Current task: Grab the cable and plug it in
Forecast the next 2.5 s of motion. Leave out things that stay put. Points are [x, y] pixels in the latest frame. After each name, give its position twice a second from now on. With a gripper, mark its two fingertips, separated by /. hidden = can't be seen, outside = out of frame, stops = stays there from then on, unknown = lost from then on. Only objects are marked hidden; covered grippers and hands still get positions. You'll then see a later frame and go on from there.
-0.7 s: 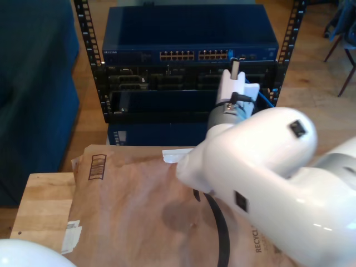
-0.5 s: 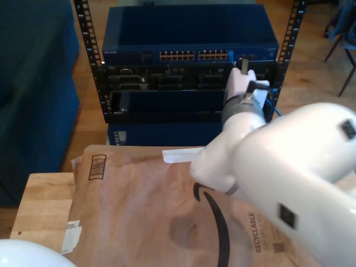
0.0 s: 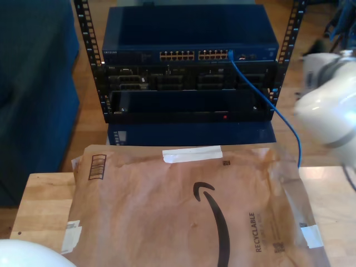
robot's right gripper: [305, 64]/[302, 98] outside outside outside outside outside

